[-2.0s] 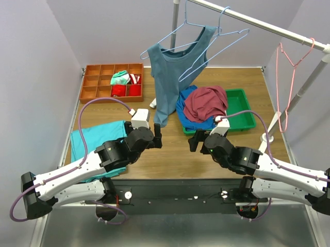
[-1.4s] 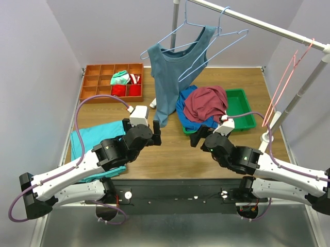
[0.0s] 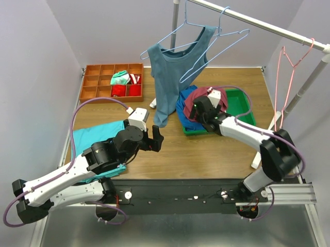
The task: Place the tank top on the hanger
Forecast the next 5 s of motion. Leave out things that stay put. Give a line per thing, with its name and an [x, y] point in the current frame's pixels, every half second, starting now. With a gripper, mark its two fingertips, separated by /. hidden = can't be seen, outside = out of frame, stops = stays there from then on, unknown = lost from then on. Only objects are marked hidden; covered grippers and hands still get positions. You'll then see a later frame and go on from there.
maroon tank top: [205, 103] [205, 103] [209, 107] [199, 112] [180, 137] [179, 132] [178, 132] [178, 132] [177, 126] [168, 107] [167, 135]
robot's left gripper: [145, 132]/[162, 137] [143, 134]/[159, 138] [143, 131]/[158, 134] [142, 128]/[158, 132] [146, 134]/[160, 136] [160, 152]/[171, 155] [167, 161]/[176, 164] [174, 158]/[174, 158] [158, 128]/[158, 128] [130, 82]/[130, 82] [145, 117]/[145, 117]
robot's right gripper: [194, 113]/[208, 117] [200, 110]/[200, 110] [208, 88]/[208, 88] [205, 71]/[205, 71] [168, 117]/[180, 117] [193, 133]/[205, 134] [194, 145]/[206, 146] [198, 141]/[202, 141] [199, 114]/[199, 114] [206, 64]/[206, 64] [196, 109]/[196, 109]

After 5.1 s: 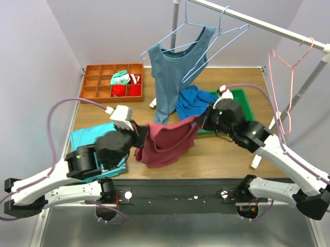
maroon tank top: [167, 143] [170, 149] stops
light blue wire hanger: [217, 45] [216, 45] [215, 46] [214, 48] [215, 46] [214, 45] [212, 38] [202, 38] [191, 51] [175, 83] [162, 123]
pink wire hanger: [285, 85] [290, 82] [289, 74] [291, 79] [288, 80] [290, 83] [288, 79] [287, 84] [285, 81] [284, 78] [289, 76]
robot's left gripper: [148, 127]/[148, 127] [146, 140]/[150, 140] [144, 108]/[161, 112] [171, 58]/[189, 67] [193, 56]/[206, 66] [199, 65]/[201, 67] [197, 57]/[197, 57] [186, 61]/[186, 61] [175, 73]/[175, 73] [159, 108]/[159, 108] [148, 142]/[148, 142]
robot's right gripper: [196, 119]/[196, 119] [198, 138]/[206, 139] [195, 137]/[207, 138] [194, 139]/[206, 139] [194, 139]/[206, 140] [195, 140]/[207, 141] [195, 141]/[207, 142] [196, 141]/[208, 142] [198, 140]/[210, 141] [200, 152]/[210, 153] [197, 153]/[205, 153]

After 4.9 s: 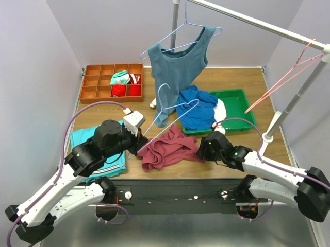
light blue wire hanger: [163, 119] [157, 137] [156, 144] [158, 148] [165, 146] [173, 144] [179, 140] [182, 137] [186, 139] [189, 141] [190, 143]
pink wire hanger: [289, 76] [286, 77] [287, 78] [287, 77] [285, 78] [286, 80] [288, 85] [289, 89] [286, 88] [285, 83] [284, 82]
robot's left gripper: [148, 139]/[148, 139] [143, 155]/[143, 155] [142, 161]/[142, 161] [142, 165]/[142, 165] [148, 160]/[148, 160] [161, 161]/[161, 161] [170, 154]/[170, 154] [174, 151]/[174, 151] [176, 153]/[176, 153] [179, 155]/[179, 155] [178, 152]/[182, 156]
robot's right gripper: [197, 153]/[206, 154] [200, 146]/[200, 146] [199, 138]/[199, 138] [199, 135]/[200, 135] [199, 135]/[200, 135] [199, 131]/[200, 131] [200, 128]/[202, 128] [197, 128]/[209, 128] [188, 125]/[200, 122] [188, 123]/[194, 121] [194, 123]/[194, 123]

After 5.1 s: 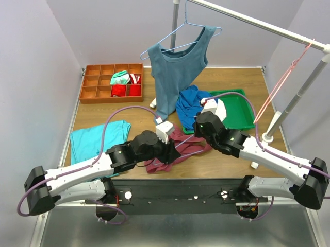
maroon tank top: [174, 149] [174, 150] [174, 150] [174, 150] [174, 151] [175, 151] [175, 151] [175, 150] [173, 150] [173, 148] [171, 141]
light blue wire hanger: [190, 143] [195, 147] [197, 149] [197, 149] [197, 150] [198, 150] [199, 150] [200, 144] [190, 139] [181, 130] [178, 115]
robot's left gripper: [175, 150]/[180, 154] [159, 148]/[164, 150] [162, 148]/[168, 150] [165, 138]/[172, 140] [166, 141]/[173, 144] [168, 147]/[174, 150] [168, 147]/[168, 147] [160, 144]/[160, 144] [159, 138]/[159, 138] [162, 127]/[162, 127] [142, 115]/[152, 120]
robot's right gripper: [195, 124]/[195, 124] [201, 129]/[201, 129] [202, 130]/[202, 130] [203, 131]/[203, 131] [203, 131]/[203, 131] [204, 132]/[204, 132] [207, 132]/[207, 132] [213, 126]/[213, 126] [207, 122]/[207, 122] [191, 110]/[191, 110] [185, 98]/[185, 98]

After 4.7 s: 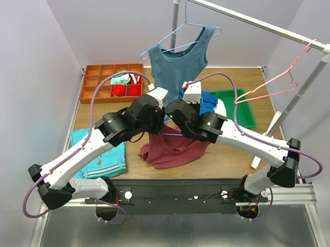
maroon tank top: [173, 146] [171, 138] [176, 129] [176, 132] [174, 137] [173, 138] [171, 140] [168, 135] [160, 127] [144, 113] [142, 105]
light blue wire hanger: [179, 125] [178, 110] [181, 101] [176, 107] [171, 114] [168, 116] [165, 117] [158, 111] [145, 105] [126, 89] [125, 79]
pink wire hanger: [278, 81] [281, 76] [290, 70] [294, 83] [290, 78] [295, 83] [290, 76] [293, 83] [287, 75] [289, 84] [289, 79]
robot's left gripper: [156, 122]/[163, 125] [128, 108]/[140, 113] [116, 95]/[129, 103] [144, 111]/[154, 121] [152, 120]/[159, 130] [155, 129]/[155, 129] [151, 133]/[151, 133] [148, 134]/[148, 134] [136, 127]/[136, 127] [115, 116]/[115, 116] [118, 109]/[118, 109]
robot's right gripper: [188, 106]/[188, 106] [179, 86]/[179, 86] [190, 61]/[190, 61] [177, 87]/[177, 87] [173, 89]/[173, 89] [171, 90]/[171, 90] [165, 101]/[182, 94] [162, 101]/[181, 93] [168, 110]/[188, 104] [188, 118]/[205, 118] [187, 126]/[203, 126]

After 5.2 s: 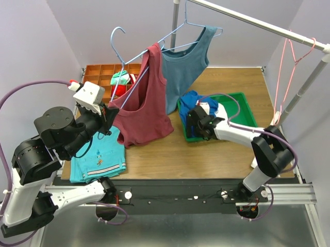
maroon tank top: [144, 104] [150, 99] [165, 82] [184, 81] [189, 78] [195, 81] [197, 76] stops
light blue wire hanger: [127, 77] [141, 70] [156, 49] [181, 45] [194, 38] [197, 48] [200, 40] stops
green plastic bin: [217, 117] [212, 135] [212, 143] [213, 146] stops
royal blue garment: [197, 113] [192, 133] [192, 143] [192, 147] [193, 148] stops
white garment: [220, 115] [216, 131] [216, 137] [216, 140] [217, 140] [217, 140] [217, 140] [217, 140] hidden hidden hidden
pink wire hanger: [288, 73] [289, 88] [289, 76] [287, 81] [288, 79] [287, 81] [288, 78] [289, 79] [289, 78] [288, 79] [285, 80]
robot's left gripper: [119, 107]/[119, 107] [128, 101]/[128, 101] [140, 84]/[140, 84] [166, 75]/[166, 75] [171, 59]/[171, 59] [174, 70]/[174, 70] [175, 61]/[175, 61] [182, 59]/[182, 59] [184, 56]/[184, 56] [184, 60]/[184, 60] [176, 50]/[189, 60]
robot's right gripper: [190, 133]/[206, 132] [186, 158]/[202, 155] [187, 167]/[203, 164] [189, 171]/[205, 168] [189, 171]/[206, 168] [189, 171]/[206, 168] [190, 171]/[206, 168] [189, 168]/[206, 166] [188, 163]/[204, 160] [189, 155]/[206, 153] [189, 153]/[206, 151]

